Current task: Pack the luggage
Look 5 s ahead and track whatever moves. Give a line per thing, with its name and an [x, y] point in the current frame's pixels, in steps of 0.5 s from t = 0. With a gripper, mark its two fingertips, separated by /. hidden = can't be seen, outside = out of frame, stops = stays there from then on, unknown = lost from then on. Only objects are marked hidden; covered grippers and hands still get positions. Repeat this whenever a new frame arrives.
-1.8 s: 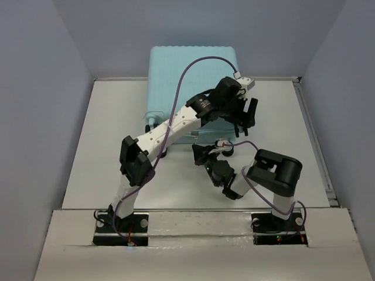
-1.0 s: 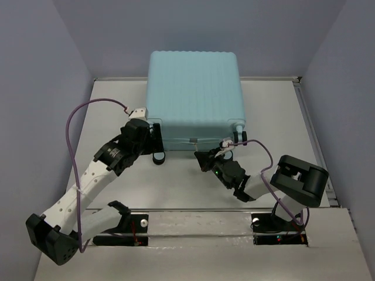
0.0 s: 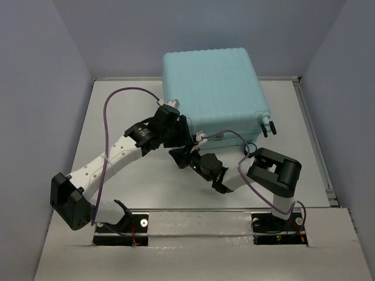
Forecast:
robot's left gripper: [181, 142]/[193, 141] [184, 143]/[195, 141] [189, 143]/[205, 141] [183, 137]/[198, 132] [176, 137]/[191, 132] [174, 161]/[181, 159] [177, 145]/[185, 144] [181, 143]/[181, 143] [175, 141]/[186, 141] [185, 140]/[185, 140] [171, 141]/[171, 141]
robot's right gripper: [168, 152]/[168, 152] [166, 180]/[177, 171] [183, 155]/[198, 146] [177, 143]/[191, 136] [179, 135]/[189, 132] [181, 135]/[192, 131] [182, 135]/[192, 131] [183, 134]/[193, 130] [184, 133]/[195, 130] [186, 132]/[197, 129] [192, 135]/[203, 132]

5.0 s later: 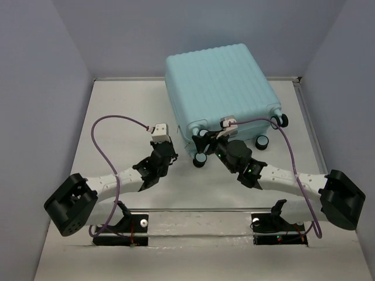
robot's left gripper: [171, 141]/[171, 141] [181, 147]/[191, 149] [185, 145]/[196, 149] [187, 145]/[192, 146] [186, 148]/[186, 148] [180, 143]/[189, 145] [185, 141]/[194, 143] [188, 141]/[192, 141] [188, 141]/[192, 141] [177, 138]/[179, 138] [166, 134]/[166, 134]
robot's right gripper: [192, 135]/[203, 132] [192, 136]/[203, 132] [192, 136]/[203, 132] [192, 136]/[203, 132] [192, 136]/[203, 132] [192, 136]/[203, 132] [191, 136]/[202, 132] [191, 135]/[202, 131] [193, 135]/[204, 131] [199, 139]/[210, 135] [204, 144]/[215, 139]

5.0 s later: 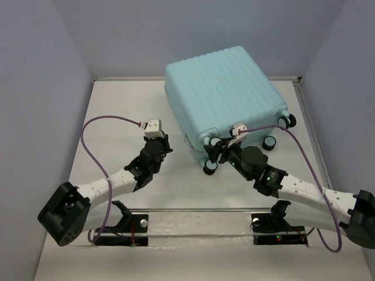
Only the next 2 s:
robot's left gripper: [166, 134]/[166, 134] [182, 148]/[189, 151] [194, 150]/[199, 153] [192, 144]/[192, 144] [166, 136]/[180, 136]
robot's right gripper: [204, 144]/[215, 139] [205, 145]/[215, 139] [212, 148]/[223, 142] [213, 149]/[224, 144] [206, 151]/[217, 145]

